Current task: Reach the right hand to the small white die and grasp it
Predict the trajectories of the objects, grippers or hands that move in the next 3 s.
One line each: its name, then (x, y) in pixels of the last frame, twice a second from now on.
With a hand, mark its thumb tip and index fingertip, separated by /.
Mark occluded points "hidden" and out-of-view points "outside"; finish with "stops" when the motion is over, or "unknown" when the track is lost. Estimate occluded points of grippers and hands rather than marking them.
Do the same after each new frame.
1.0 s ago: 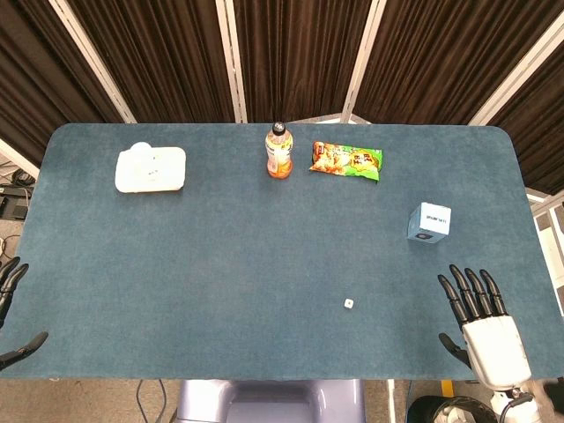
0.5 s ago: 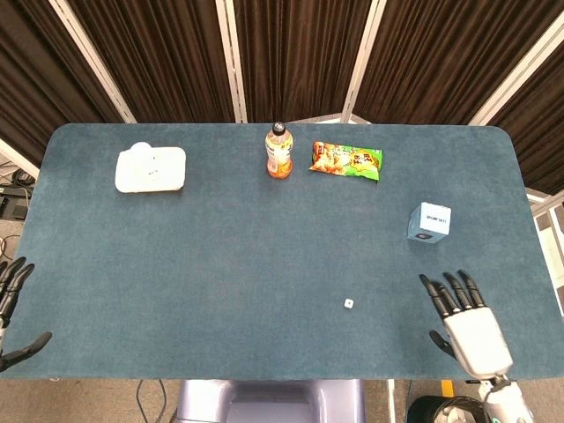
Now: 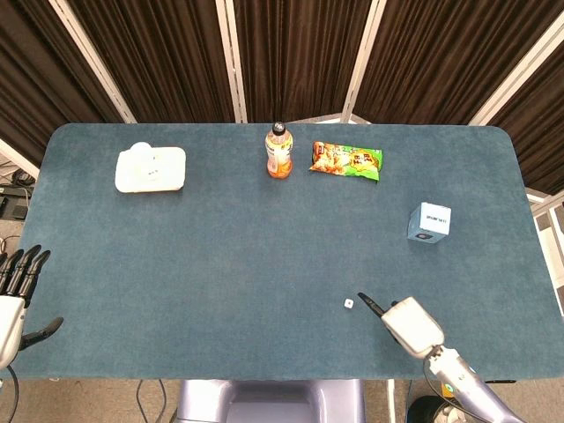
right robot hand: (390, 323)/(360, 294) (384, 323)/(355, 299) (382, 324)/(355, 302) (375, 324)/(346, 304) (378, 322)/(351, 299) (383, 332)/(356, 314) (389, 331)/(361, 308)

